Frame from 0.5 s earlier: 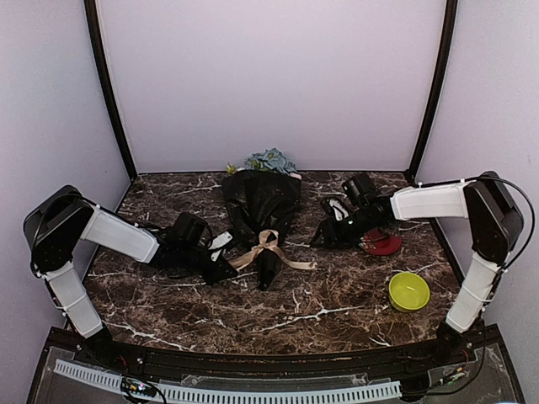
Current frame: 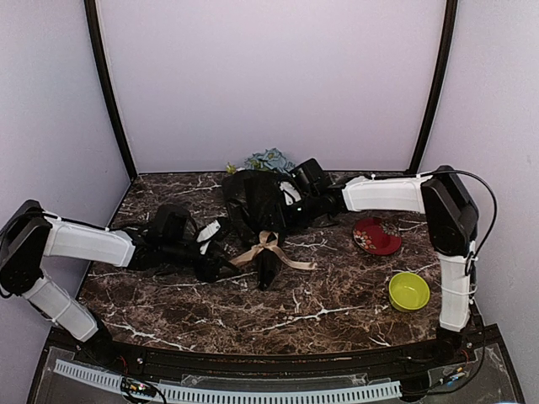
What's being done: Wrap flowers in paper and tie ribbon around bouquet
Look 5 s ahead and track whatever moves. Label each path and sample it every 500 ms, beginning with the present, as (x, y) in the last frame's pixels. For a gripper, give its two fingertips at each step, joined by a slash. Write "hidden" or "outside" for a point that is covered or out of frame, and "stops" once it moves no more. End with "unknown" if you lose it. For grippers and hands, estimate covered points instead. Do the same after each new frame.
left gripper: (236, 273)/(237, 268) (232, 271)/(234, 267) (227, 269)/(230, 265) (223, 271)/(225, 268) (218, 265)/(220, 262) (216, 258)/(219, 255) (218, 256)/(220, 253) (219, 254)/(221, 251) (196, 244)/(198, 237) (173, 234)/(172, 222) (154, 226)/(152, 210)
right gripper: (275, 226)/(280, 231) (274, 228)/(278, 233) (273, 230)/(276, 234) (274, 231)/(276, 234) (279, 234)/(281, 238) (286, 240)/(288, 243) (292, 246)/(295, 249) (299, 252)/(301, 256) (340, 230)/(343, 235) (383, 206)/(387, 214) (418, 187)/(422, 197)

